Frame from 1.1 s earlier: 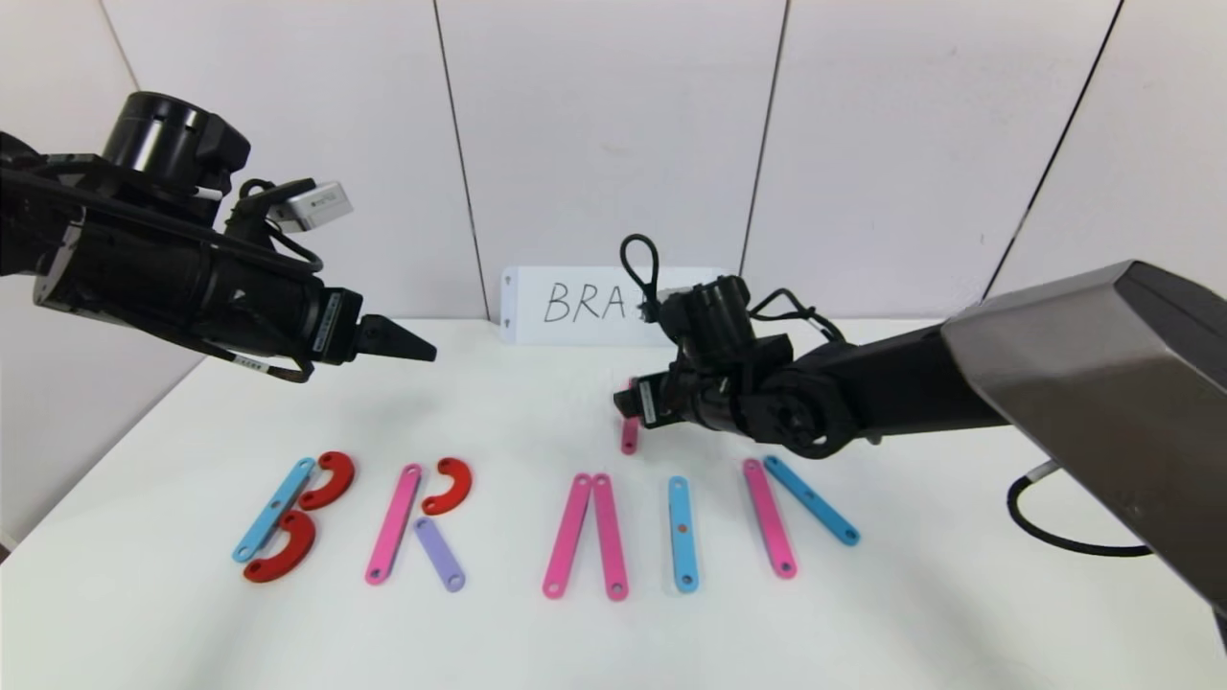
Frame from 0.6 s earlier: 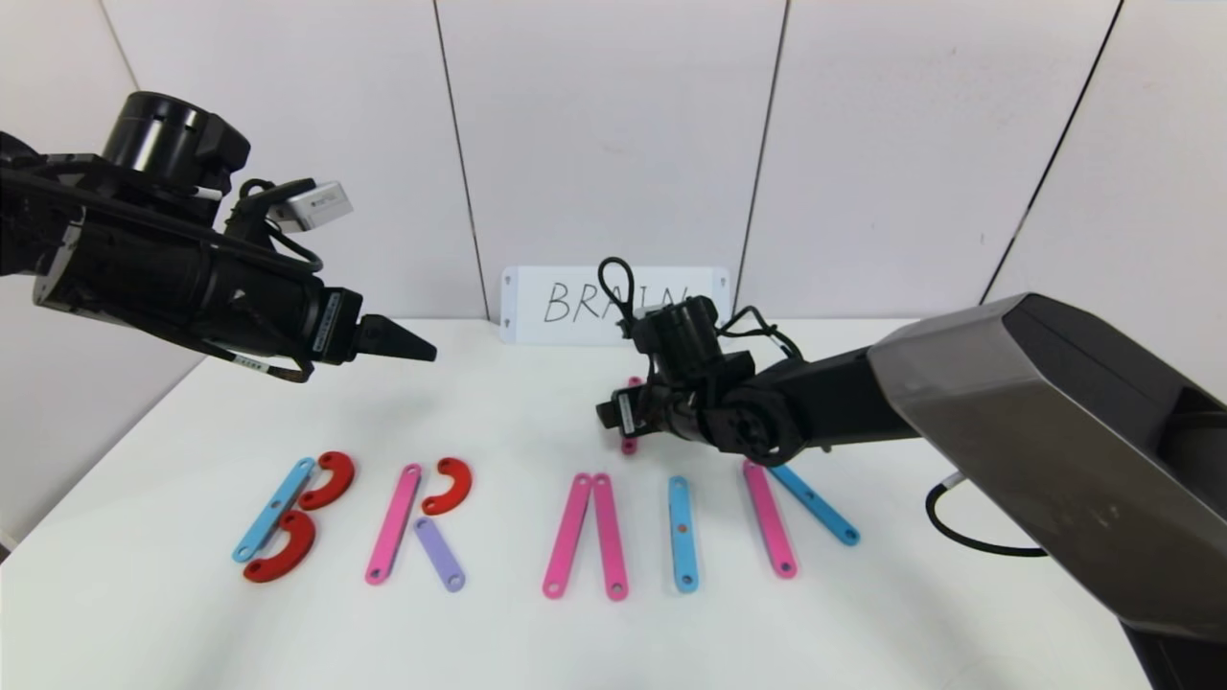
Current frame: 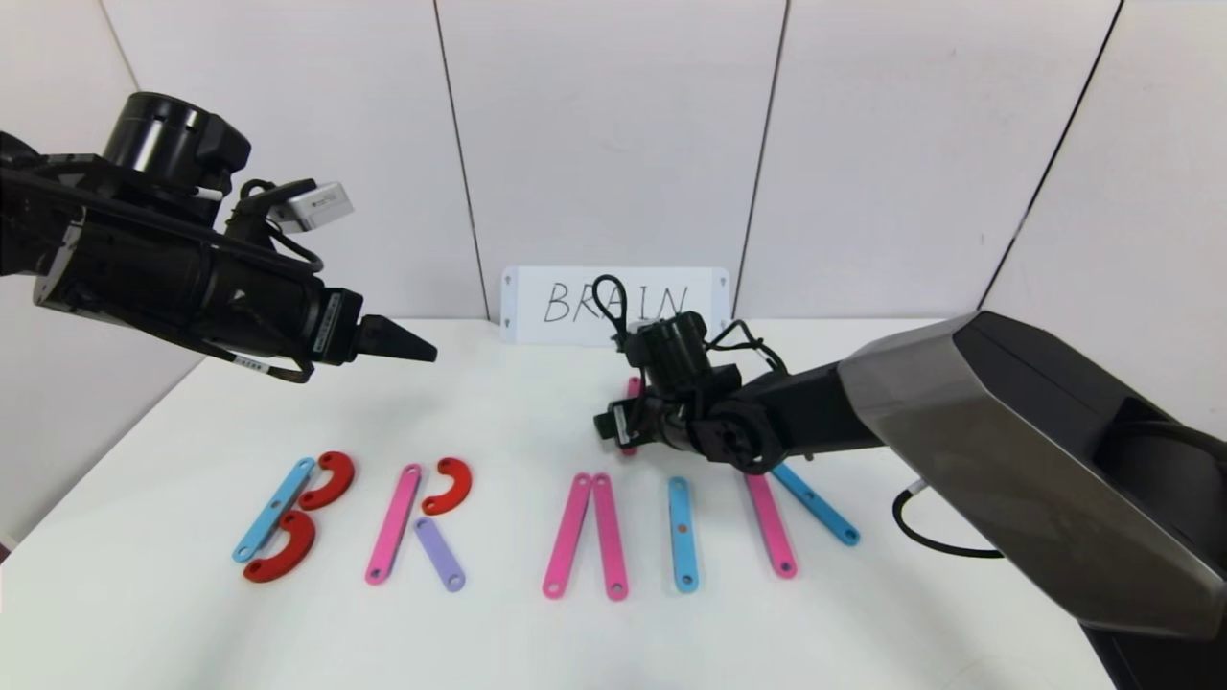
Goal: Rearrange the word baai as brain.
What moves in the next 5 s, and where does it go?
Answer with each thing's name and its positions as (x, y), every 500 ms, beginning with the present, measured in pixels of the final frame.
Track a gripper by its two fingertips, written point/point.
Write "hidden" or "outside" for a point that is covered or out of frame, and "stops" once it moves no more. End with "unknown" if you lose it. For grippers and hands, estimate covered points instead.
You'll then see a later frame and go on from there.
pink stick: (631, 416) (631, 416) (637, 416) (677, 400) (743, 407) (824, 451) (848, 479) (853, 491) stops
robot's right gripper: (607, 415)/(673, 399) (629, 411)/(651, 406) (637, 408)/(646, 406) (663, 385)/(673, 383) (752, 402)/(762, 401) (833, 449)/(845, 450) (846, 475)/(858, 477) (853, 481)/(866, 483) stops

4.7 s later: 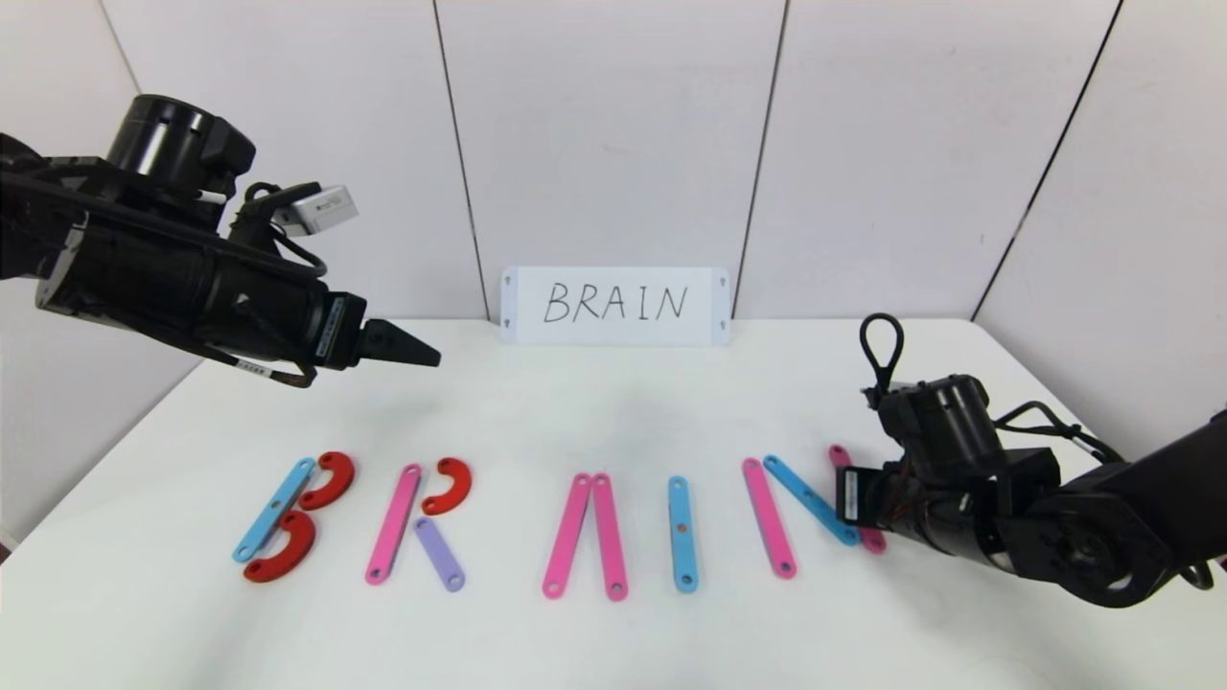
robot's left gripper: (359, 350)/(429, 357) (360, 352)/(431, 359) (361, 352)/(432, 360) (362, 353)/(433, 361) (364, 355)/(434, 363) (333, 360)/(408, 373) (190, 429)/(280, 463) outside/(82, 649) outside outside outside
robot's right gripper: (855, 489)/(867, 490) (856, 488)/(868, 489) (846, 482)/(878, 486) (820, 464)/(905, 471) (810, 427)/(898, 430) (878, 400)/(978, 397) (1041, 480)/(1157, 464) outside outside outside outside

